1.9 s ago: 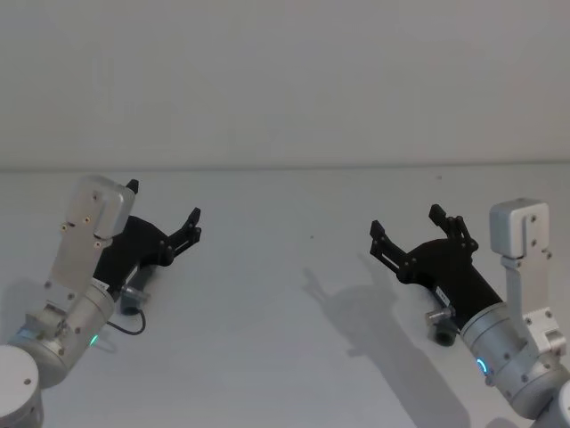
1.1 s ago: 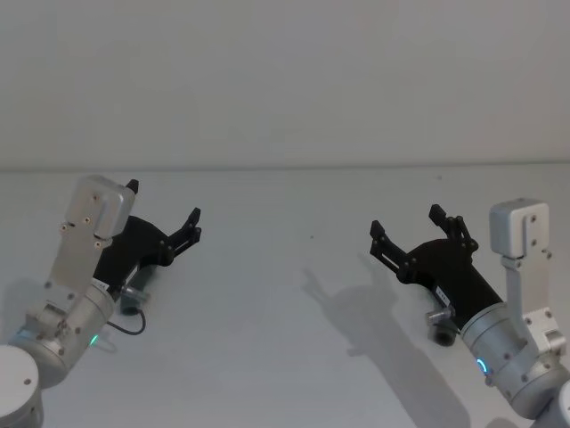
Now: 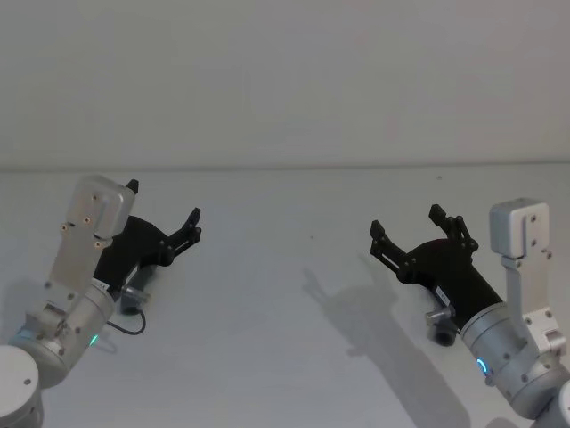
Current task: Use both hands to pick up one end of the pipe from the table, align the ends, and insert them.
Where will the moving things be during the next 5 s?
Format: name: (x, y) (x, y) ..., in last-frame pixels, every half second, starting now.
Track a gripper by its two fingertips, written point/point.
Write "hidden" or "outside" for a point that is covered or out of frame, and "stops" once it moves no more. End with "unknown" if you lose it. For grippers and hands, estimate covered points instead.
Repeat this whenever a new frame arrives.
robot's left gripper: (138, 183)/(196, 212) (138, 183)/(196, 212) (138, 183)/(196, 212) (138, 183)/(196, 212) (135, 185)/(193, 213) (112, 207)/(172, 231) (92, 226)/(153, 248) (93, 247)/(152, 265) (95, 255)/(153, 273) (104, 256)/(160, 273) (113, 256)/(168, 272)

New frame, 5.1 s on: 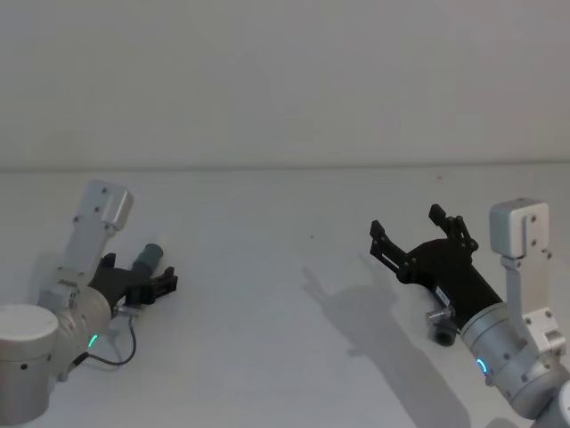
robot's left gripper: (115, 256)/(169, 272) (123, 255)/(176, 270) (125, 253)/(177, 269) (136, 256)/(168, 265) (141, 258)/(160, 263) stops
robot's right gripper: (375, 224)/(432, 207) (375, 224)/(432, 207) (375, 224)/(432, 207) (375, 224)/(432, 207) (375, 224)/(432, 207) (375, 224)/(432, 207) (375, 222)/(433, 204) (393, 236)/(451, 218) (410, 259)/(468, 244) (421, 272)/(477, 258) (426, 282)/(481, 268)

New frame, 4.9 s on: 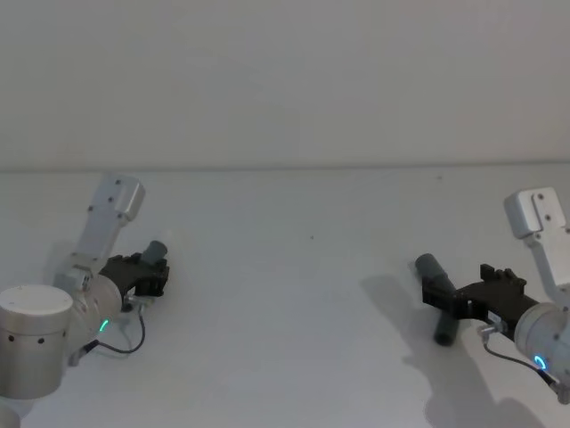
gray pipe with translucent connector: (143, 268) (143, 268) (143, 268) (143, 268) (143, 268) (143, 268) (143, 268) (145, 265) (156, 247) (168, 227) (189, 226)
robot's left gripper: (142, 258)/(160, 263) (142, 258)/(160, 263) (142, 258)/(160, 263) (142, 258)/(160, 263) (142, 258)/(160, 263) (142, 258)/(160, 263) (142, 258)/(160, 263) (142, 258)/(160, 263) (148, 248)/(166, 255) (168, 212)/(185, 224) (197, 207)/(212, 222)
robot's right gripper: (425, 280)/(481, 266) (428, 289)/(482, 275) (428, 291)/(482, 278) (431, 291)/(485, 282) (429, 294)/(484, 285) (430, 296)/(479, 288) (441, 295)/(466, 291) (448, 294)/(460, 292) stops

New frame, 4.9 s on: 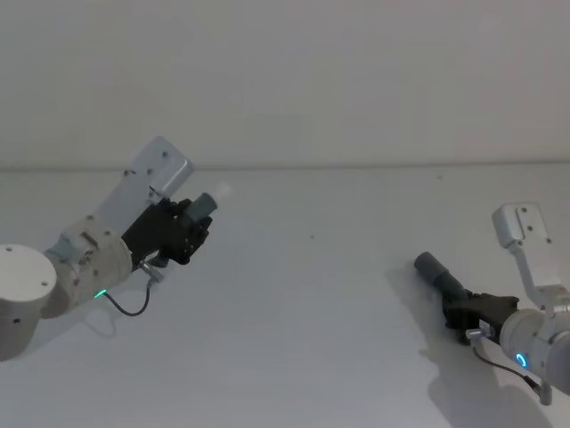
gray pipe with translucent connector: (184, 223) (208, 238) (217, 247) (226, 257) (233, 268) (240, 282) (248, 292) (255, 296) (260, 297) (263, 300) (267, 301)
gray corrugated pipe with open cuff: (452, 295) (452, 296) (451, 296) (450, 296) (446, 300) (437, 311) (430, 316) (423, 321) (417, 324) (414, 325) (412, 329)
robot's left gripper: (190, 205)/(206, 219) (221, 222)/(234, 239) (236, 235)/(247, 254) (244, 242)/(253, 262) (253, 250)/(261, 272) (261, 268)/(266, 291) (271, 280)/(274, 304) (279, 283)/(282, 307) (283, 285)/(285, 308) (286, 289)/(288, 312) (290, 291)/(291, 315)
robot's right gripper: (448, 294)/(460, 293) (448, 294)/(460, 292) (450, 284)/(462, 280) (451, 288)/(462, 281) (440, 306)/(449, 297) (432, 319)/(440, 308) (428, 324)/(436, 312) (419, 330)/(427, 318) (412, 334)/(420, 321) (411, 334)/(418, 321) (409, 338)/(416, 325)

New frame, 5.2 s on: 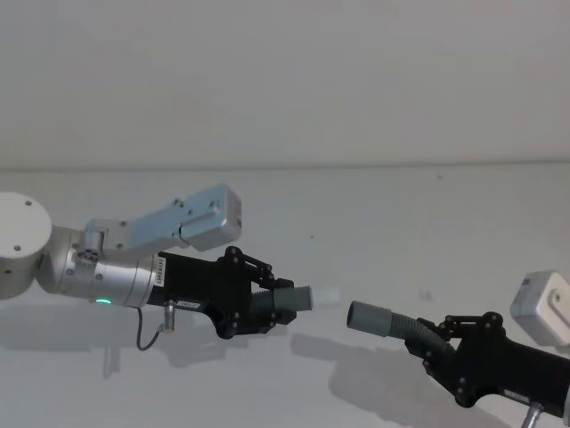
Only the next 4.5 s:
gray pipe with translucent connector: (268, 301) (271, 302) (272, 303) (273, 304) (275, 307) (277, 310) (278, 312) stops
gray corrugated pipe with open cuff: (411, 331) (410, 327) (408, 323) (403, 325) (404, 325) (405, 326) (405, 330) (404, 337) stops
robot's left gripper: (292, 291)/(293, 314) (295, 292)/(296, 316) (296, 293)/(297, 317) (297, 294)/(298, 318) (300, 297)/(300, 321) (302, 300)/(302, 324) (304, 302)/(303, 326) stops
robot's right gripper: (408, 340)/(415, 327) (407, 336)/(414, 323) (406, 331)/(413, 318) (400, 334)/(407, 320) (400, 335)/(407, 321) (402, 334)/(409, 320) (403, 339)/(410, 325) (404, 349)/(409, 334) stops

